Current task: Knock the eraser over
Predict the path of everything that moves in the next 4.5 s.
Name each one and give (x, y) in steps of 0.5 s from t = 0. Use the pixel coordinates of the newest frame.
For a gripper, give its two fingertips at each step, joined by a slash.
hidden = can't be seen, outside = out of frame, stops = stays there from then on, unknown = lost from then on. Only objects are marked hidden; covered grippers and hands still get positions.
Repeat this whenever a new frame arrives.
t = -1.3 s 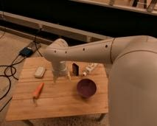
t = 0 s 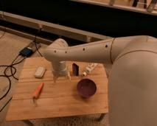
black and wood whiteboard eraser: (76, 70) (76, 70) (76, 70) (76, 70) (76, 70) (76, 70) (76, 69) (78, 69) (79, 68) (80, 68)
robot's right gripper: (55, 83)/(71, 82) (55, 83)/(71, 82) (55, 83)/(71, 82) (61, 81)/(75, 79) (69, 77)/(83, 75) (73, 75)/(86, 72) (75, 72)/(87, 70) (78, 70)/(90, 68) (78, 68)/(90, 65) (74, 66)/(86, 64)

